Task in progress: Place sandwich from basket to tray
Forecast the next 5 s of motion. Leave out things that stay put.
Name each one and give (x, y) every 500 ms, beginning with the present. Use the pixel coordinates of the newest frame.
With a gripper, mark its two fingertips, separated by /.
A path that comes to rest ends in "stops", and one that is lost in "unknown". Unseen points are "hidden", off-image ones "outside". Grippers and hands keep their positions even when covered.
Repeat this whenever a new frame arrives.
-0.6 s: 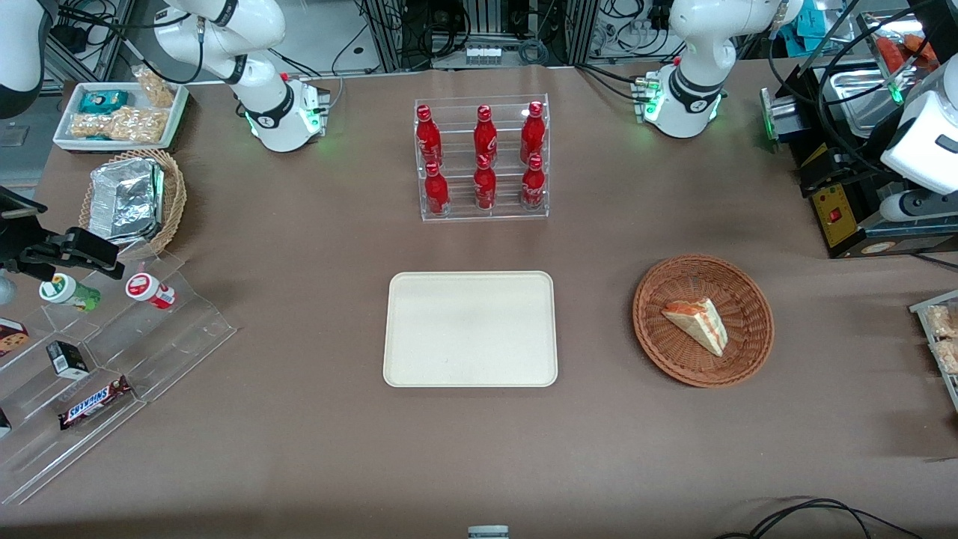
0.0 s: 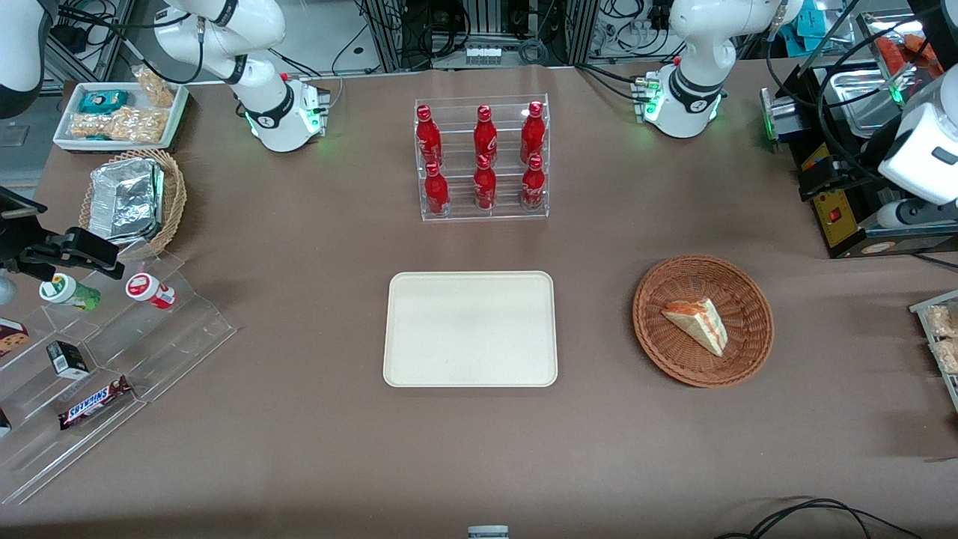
wedge sandwich: (699, 323) (699, 323) (699, 323) (699, 323) (699, 323) (699, 323) (699, 323) (699, 319) (623, 320) (512, 314) (483, 313)
gripper: (804, 196)/(869, 186) (792, 233)/(846, 223) (736, 268)/(778, 257) (732, 321)/(757, 290) (707, 348)/(723, 313) (698, 341)/(714, 306) (685, 329)/(695, 306) (698, 313)/(703, 306) (613, 303)/(620, 299) (509, 293)/(516, 291) (469, 295)/(487, 293)

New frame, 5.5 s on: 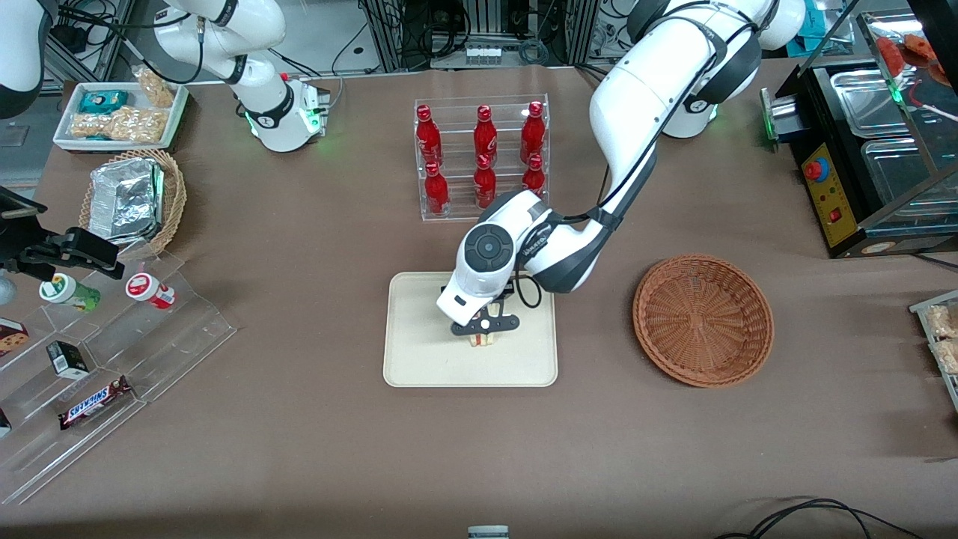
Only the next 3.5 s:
gripper: (462, 303)/(488, 300) (503, 300)/(549, 290) (666, 227)/(723, 215) (776, 183)/(835, 168) (812, 166)/(875, 155) (813, 169)/(874, 159) (820, 186)/(882, 177) (797, 195)/(861, 189)

